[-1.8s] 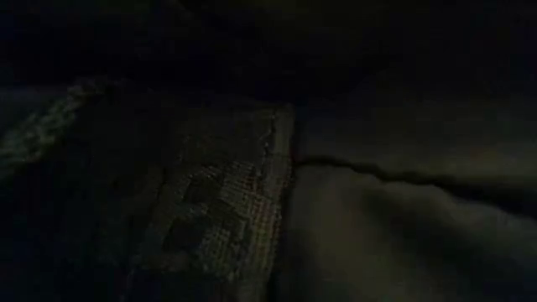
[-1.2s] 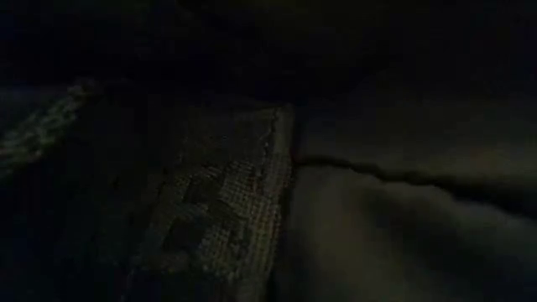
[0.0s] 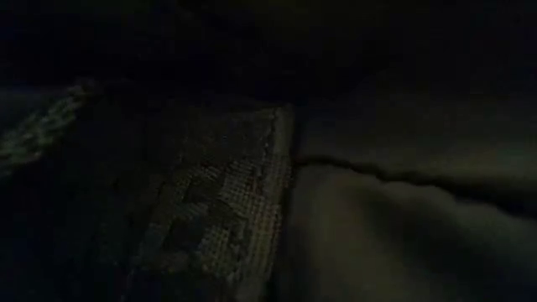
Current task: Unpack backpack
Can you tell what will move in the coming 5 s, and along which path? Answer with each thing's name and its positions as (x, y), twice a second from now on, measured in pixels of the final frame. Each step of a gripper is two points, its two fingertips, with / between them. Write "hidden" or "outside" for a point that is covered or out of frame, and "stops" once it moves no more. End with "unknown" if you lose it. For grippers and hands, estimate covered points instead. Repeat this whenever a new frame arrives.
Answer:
black fabric backpack: (268, 151) (268, 151) (268, 151) (268, 151) (269, 152) (270, 153) (270, 154) (277, 154) stops

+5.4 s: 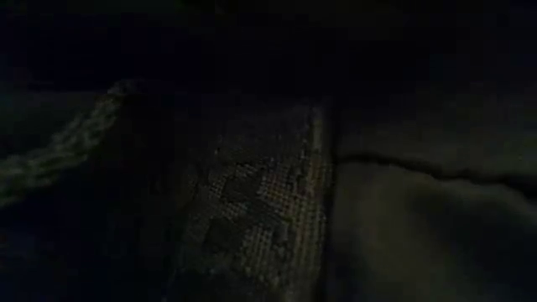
black fabric backpack: (279, 151) (279, 151) (256, 139) (187, 122) (176, 122) (176, 122) (176, 122) (176, 122) (176, 122) (178, 121) (179, 119)
left gripper: outside outside outside (254, 63)/(260, 63) (251, 64)/(257, 64) (257, 68)/(263, 68) (260, 71)/(267, 71) (260, 71)/(267, 71) (262, 71)/(269, 71) (270, 62)/(277, 62) (280, 50)/(287, 50)
right gripper: outside outside outside (323, 90)/(331, 91) (321, 101)/(336, 103) (314, 109)/(337, 112) (301, 110)/(323, 120) (297, 115)/(314, 124) (298, 116)/(307, 120) (298, 101)/(305, 104) (298, 82)/(304, 85)

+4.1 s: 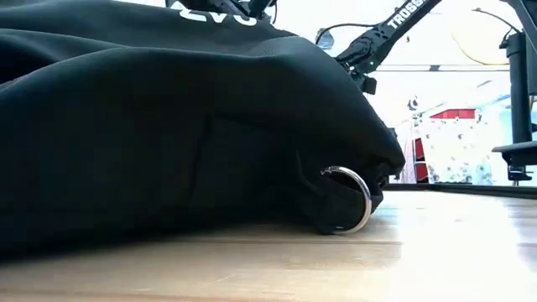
black fabric backpack: (176, 122) (178, 120) (180, 118) (181, 117) (180, 117) (178, 123) (178, 134) stops
left gripper: (263, 71)/(269, 71) (272, 59)/(279, 59) (282, 47)/(289, 47) (289, 38)/(296, 38) (283, 40)/(290, 40) (274, 61)/(281, 61) (268, 93)/(275, 93) (264, 96)/(271, 96) stops
right gripper: (299, 116)/(305, 119) (298, 97)/(305, 100) (298, 78)/(304, 81) (298, 64)/(304, 66) (301, 70)/(308, 72) (303, 81)/(315, 84) (299, 93)/(319, 97) (298, 106)/(320, 113) (297, 116)/(319, 125) (302, 122)/(321, 129) (301, 120)/(314, 126)

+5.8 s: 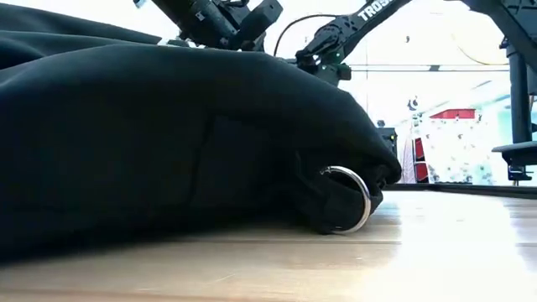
left gripper: (259, 101)/(266, 101) (259, 101)/(266, 101) (259, 101)/(266, 101) (259, 101)/(265, 101) (246, 100)/(256, 100) (216, 97)/(235, 97) (203, 94)/(227, 94) (201, 95)/(227, 95) (204, 96)/(229, 96) (210, 98)/(233, 98) (216, 101)/(237, 101)
right gripper: (279, 117)/(285, 120) (276, 122)/(283, 125) (287, 120)/(294, 123) (304, 114)/(310, 117) (306, 110)/(313, 112) (305, 111)/(312, 114) stops

